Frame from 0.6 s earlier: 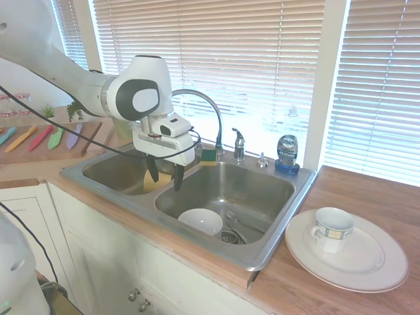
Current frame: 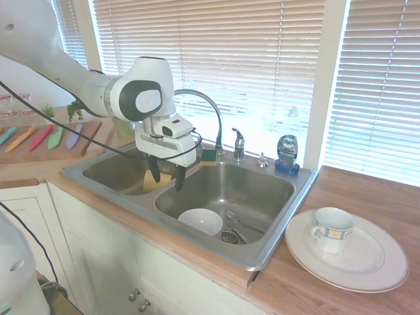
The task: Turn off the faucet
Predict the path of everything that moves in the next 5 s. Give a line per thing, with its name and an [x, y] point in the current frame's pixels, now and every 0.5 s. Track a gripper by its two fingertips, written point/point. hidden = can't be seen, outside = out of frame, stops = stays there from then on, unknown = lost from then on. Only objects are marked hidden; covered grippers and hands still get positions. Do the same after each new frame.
gripper: [179, 187]/[160, 179] [180, 186]/[162, 178] [178, 185]/[167, 180] [177, 178]/[174, 177] [196, 156]/[196, 156] [218, 137]/[218, 137] [233, 122]/[233, 122] [239, 122]/[239, 122] [238, 129]/[238, 129] [237, 132]/[237, 132] [229, 133]/[229, 133]

